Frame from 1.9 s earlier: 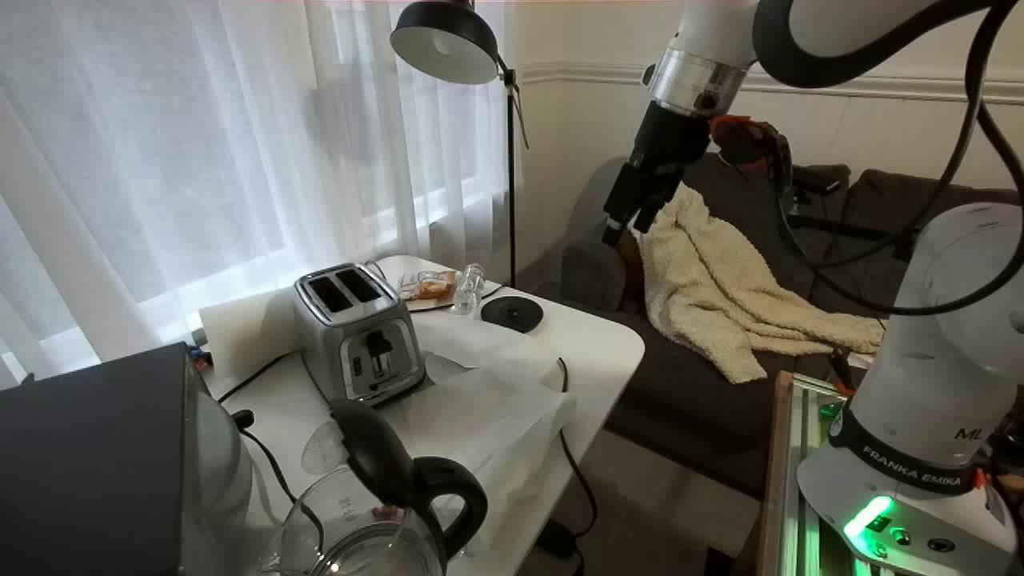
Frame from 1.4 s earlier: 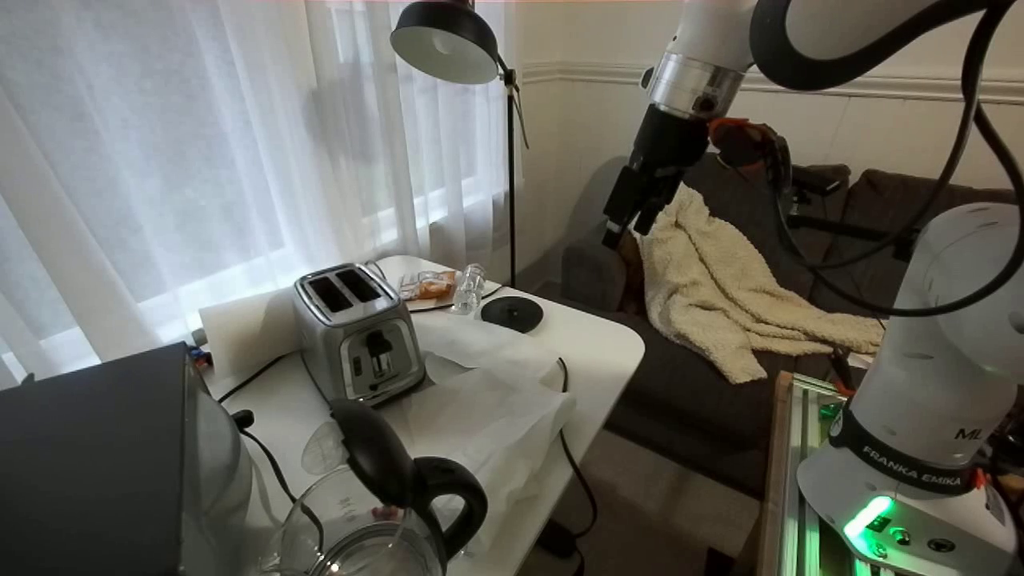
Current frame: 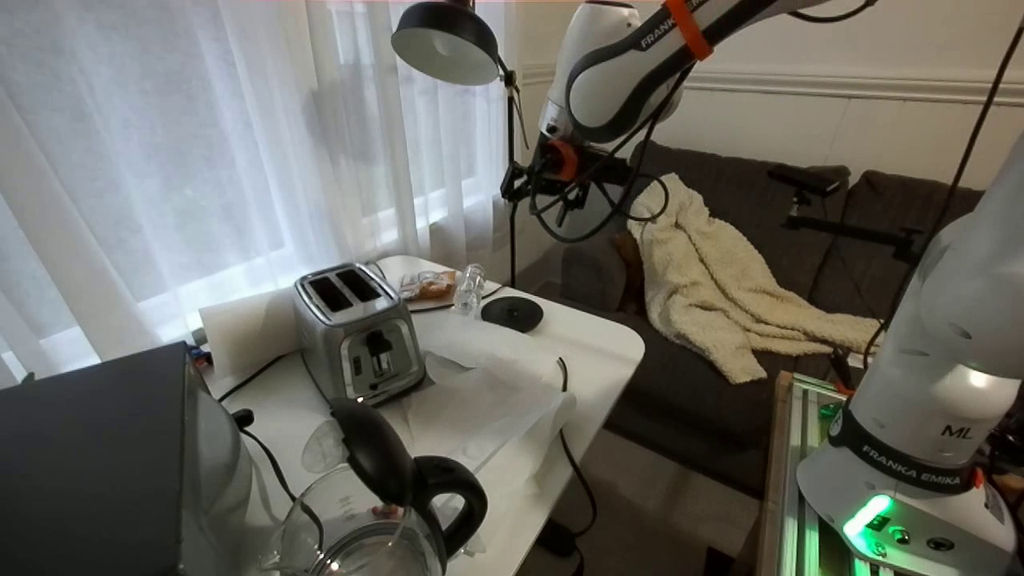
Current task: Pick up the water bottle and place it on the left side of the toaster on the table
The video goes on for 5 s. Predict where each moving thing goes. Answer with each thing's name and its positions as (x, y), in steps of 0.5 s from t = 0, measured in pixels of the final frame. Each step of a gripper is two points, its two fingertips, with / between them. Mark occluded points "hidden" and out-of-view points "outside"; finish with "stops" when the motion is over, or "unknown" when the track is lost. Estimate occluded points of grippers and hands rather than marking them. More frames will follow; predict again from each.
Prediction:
gripper: (556, 223)/(513, 218) (537, 240)/(495, 237) (531, 242)/(489, 238) (522, 243)/(481, 240) (511, 260)/(473, 257) (505, 275)/(469, 271) (498, 283)/(463, 278) (492, 288)/(461, 284) (485, 290)/(466, 287) (494, 292)/(460, 288) (492, 295)/(458, 291)

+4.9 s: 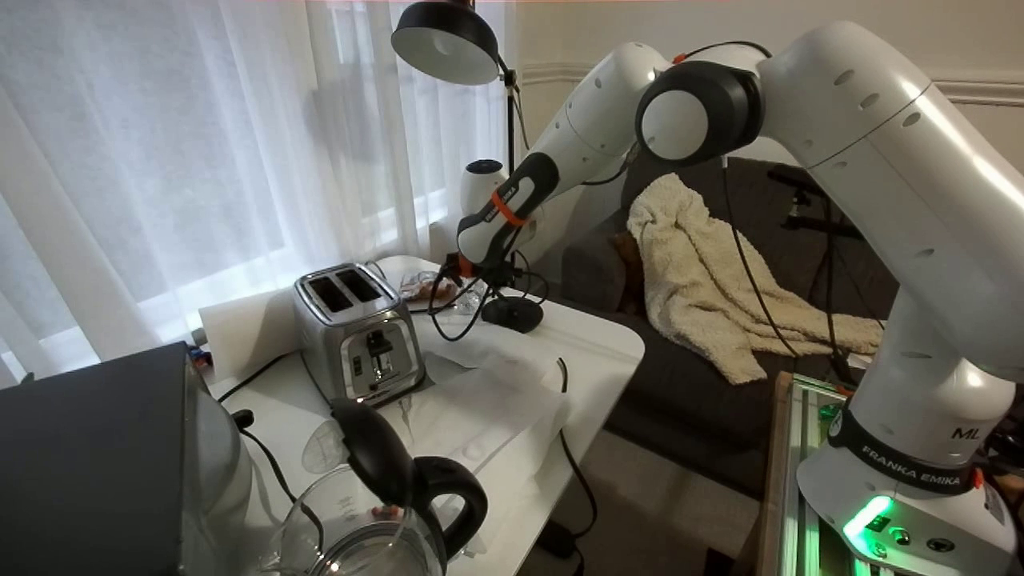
clear plastic water bottle: (469, 290) (469, 290) (470, 290) (470, 289) (469, 285) (464, 273) (437, 247) (379, 221) (321, 195) (287, 232) (290, 242)
gripper: (492, 294)/(458, 291) (488, 292)/(454, 288) (487, 287)/(452, 283) (493, 294)/(458, 291) (482, 293)/(461, 291) (479, 286)/(461, 284) (458, 260)/(438, 259) (415, 208)/(393, 208) (345, 202)/(318, 204) (313, 253)/(284, 259) (319, 255)/(291, 262)

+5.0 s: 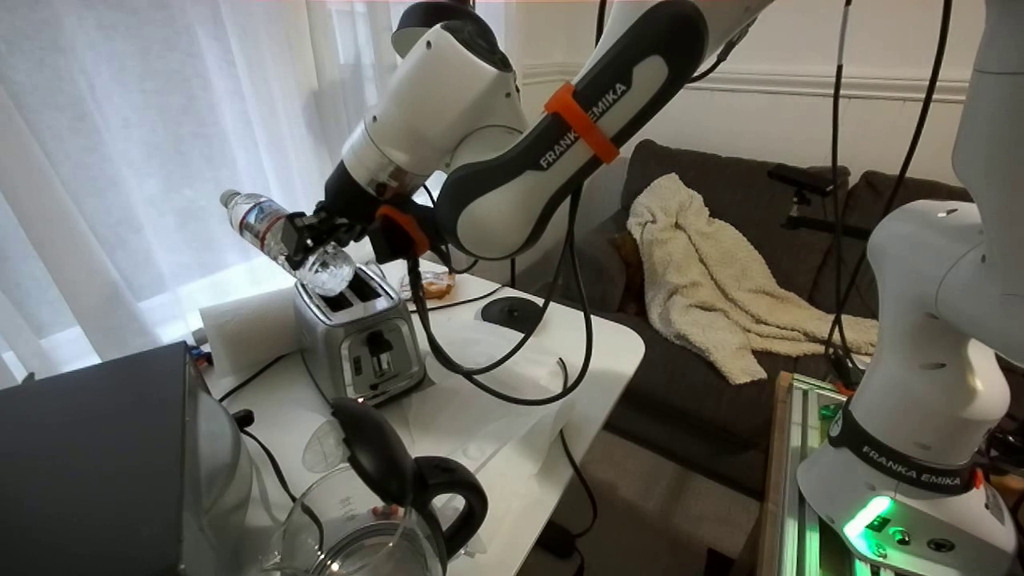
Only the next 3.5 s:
clear plastic water bottle: (290, 242) (285, 278) (259, 282) (241, 306) (237, 332) (239, 350) (256, 374) (278, 400)
gripper: (319, 255)/(291, 262) (317, 289)/(293, 302) (303, 276)/(282, 289) (271, 306)/(248, 320) (269, 340)/(246, 356) (271, 354)/(247, 369) (272, 336)/(227, 362) (274, 308)/(218, 333)

